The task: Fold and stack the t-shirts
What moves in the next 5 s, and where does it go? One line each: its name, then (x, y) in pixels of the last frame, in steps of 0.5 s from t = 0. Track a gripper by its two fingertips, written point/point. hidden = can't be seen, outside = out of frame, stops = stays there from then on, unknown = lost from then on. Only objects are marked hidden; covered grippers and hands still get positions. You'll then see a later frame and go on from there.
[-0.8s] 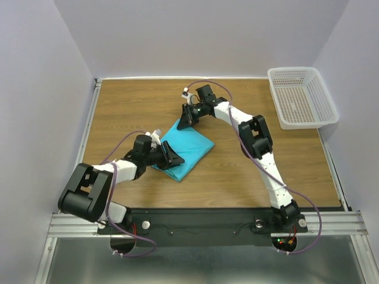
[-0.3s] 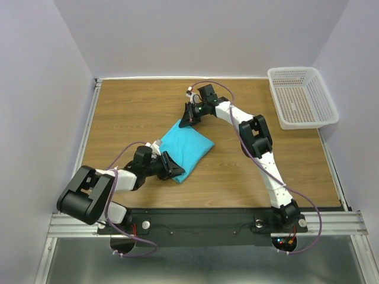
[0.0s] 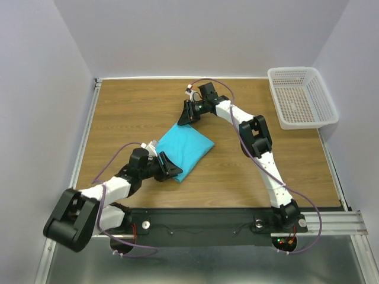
folded turquoise t-shirt: (184, 150) (182, 147) (182, 147) (183, 143) (155, 131) (126, 120) (117, 118) stops
left gripper: (182, 171)/(177, 175) (172, 158)/(166, 164) (167, 162)/(160, 171) (165, 156)/(161, 159) (139, 135)/(135, 138) (113, 114)/(109, 118) (102, 101)/(98, 105) (105, 104)/(99, 108) (113, 113)/(110, 118) (121, 112)/(124, 120) (113, 107)/(133, 117)
right gripper: (178, 124)/(181, 125) (192, 112)/(196, 114) (219, 133)/(223, 135) (225, 131)/(229, 133) (227, 133)/(231, 134) (229, 134)/(233, 136) (229, 134)/(233, 136) (230, 135)/(233, 137) (231, 134)/(236, 137) (239, 129)/(250, 135) (258, 119)/(262, 130)

